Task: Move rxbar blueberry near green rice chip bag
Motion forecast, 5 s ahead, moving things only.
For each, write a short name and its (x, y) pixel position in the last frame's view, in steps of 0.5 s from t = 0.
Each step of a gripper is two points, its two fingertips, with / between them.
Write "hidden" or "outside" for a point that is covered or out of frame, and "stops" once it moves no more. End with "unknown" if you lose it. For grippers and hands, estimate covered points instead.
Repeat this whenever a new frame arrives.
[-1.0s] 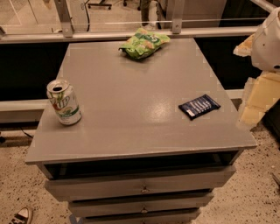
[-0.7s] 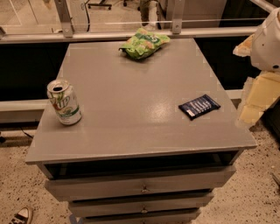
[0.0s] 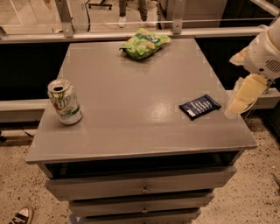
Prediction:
dark blue snack bar: (199, 107) (199, 107) (199, 107) (199, 107) (199, 107) (199, 107) (200, 107) (199, 99) (201, 89) (194, 85) (181, 72)
robot gripper with yellow fingers: (228, 116)/(230, 60) (220, 117)/(226, 68) (210, 121)/(215, 76) (201, 124)/(205, 84) (196, 124)/(197, 91) (194, 116)/(196, 96) (194, 113)/(196, 98) (193, 105)/(195, 89) (194, 95)/(196, 79) (187, 90)/(189, 75) (174, 77)/(177, 63)

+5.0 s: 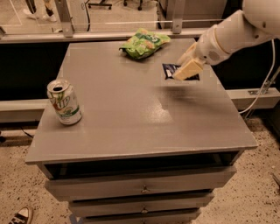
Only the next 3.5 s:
dark blue snack bar: (181, 72) (172, 60) (163, 56) (160, 57) (161, 57) (161, 59) stops
robot gripper with yellow fingers: (174, 77)/(177, 63) (165, 65)/(168, 52) (156, 59)/(160, 48) (154, 60)/(158, 49) (154, 60)/(158, 49) (153, 66)/(164, 39) (163, 69)/(178, 35) (178, 69)/(196, 33)

